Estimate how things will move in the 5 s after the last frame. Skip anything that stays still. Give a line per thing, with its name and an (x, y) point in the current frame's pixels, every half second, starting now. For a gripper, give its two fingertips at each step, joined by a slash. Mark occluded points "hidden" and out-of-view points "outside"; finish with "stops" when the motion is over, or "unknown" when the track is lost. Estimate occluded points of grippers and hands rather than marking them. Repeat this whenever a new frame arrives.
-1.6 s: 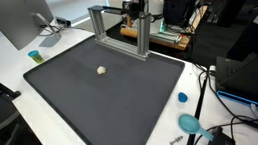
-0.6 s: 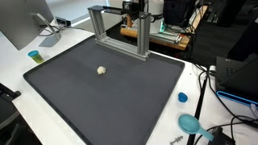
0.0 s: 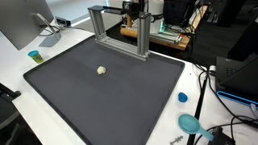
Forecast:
gripper: outside outside outside outside outside/(134, 1) outside outside outside outside/(137, 2) (122, 2)/(134, 4) (121, 1)/(133, 3)

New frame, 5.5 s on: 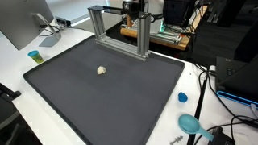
gripper: outside (124, 3)/(137, 4) (125, 3)/(138, 4) (123, 1)/(136, 2) (124, 3)/(138, 2) outside outside (119, 1)/(133, 2) (121, 2)/(135, 3) (123, 3)/(134, 5) (124, 4)/(134, 6)

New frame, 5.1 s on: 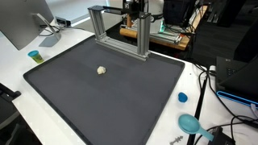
wooden roller with black grip block: (130, 21) (130, 21) (131, 21) (131, 21) (129, 22) (124, 26) (120, 32) (119, 39) (117, 41) (111, 47) (103, 56)
gripper: (124, 4)/(133, 6) (125, 5)/(132, 7) (126, 5)/(133, 6) (127, 5)/(134, 5) (125, 6)/(131, 6) (120, 8)/(126, 8) (114, 15)/(121, 16) (114, 21)/(121, 22) (114, 22)/(121, 24) (107, 30)/(113, 33) (100, 41)/(104, 44)

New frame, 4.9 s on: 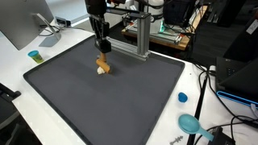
wooden roller with black grip block: (103, 56) (101, 55) (101, 56) (100, 57) (101, 58) (101, 59) (98, 60) (95, 63) (89, 66) (81, 67) (82, 62)
gripper: (100, 41)/(104, 44) (98, 40)/(102, 44) (95, 39)/(99, 42) (96, 41)/(100, 44) (97, 44)/(101, 47) (96, 45)/(100, 48) (94, 46)/(98, 50) (91, 48)/(93, 52) (85, 51)/(87, 56) (78, 53)/(78, 57) (75, 43)/(77, 47)

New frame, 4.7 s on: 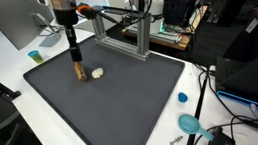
wooden roller with black grip block: (78, 65) (85, 59) (90, 59) (94, 61) (98, 62) (100, 60) (104, 58) (90, 43) (89, 47) (90, 53) (93, 54)
gripper: (75, 49)/(76, 53) (81, 42)/(83, 45) (91, 47)/(95, 51) (92, 48)/(96, 52) (94, 47)/(99, 50) (96, 46)/(101, 49) (98, 44)/(103, 48) (83, 28)/(90, 30) (82, 28)/(91, 28) (81, 42)/(91, 41) (84, 43)/(93, 41)

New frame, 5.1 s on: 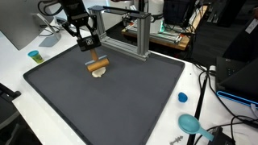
wooden roller with black grip block: (94, 54) (96, 56) (95, 61) (93, 60) (92, 60) (92, 59) (90, 55) (88, 52) (88, 51) (93, 51) (93, 54)
gripper: (84, 43)/(93, 40) (87, 45)/(96, 42) (86, 52)/(95, 49) (84, 51)/(93, 48) (84, 50)/(92, 48) (84, 50)/(93, 48) (85, 49)/(93, 47) (82, 46)/(90, 45) (78, 40)/(87, 39) (85, 41)/(94, 41) (82, 44)/(90, 43)

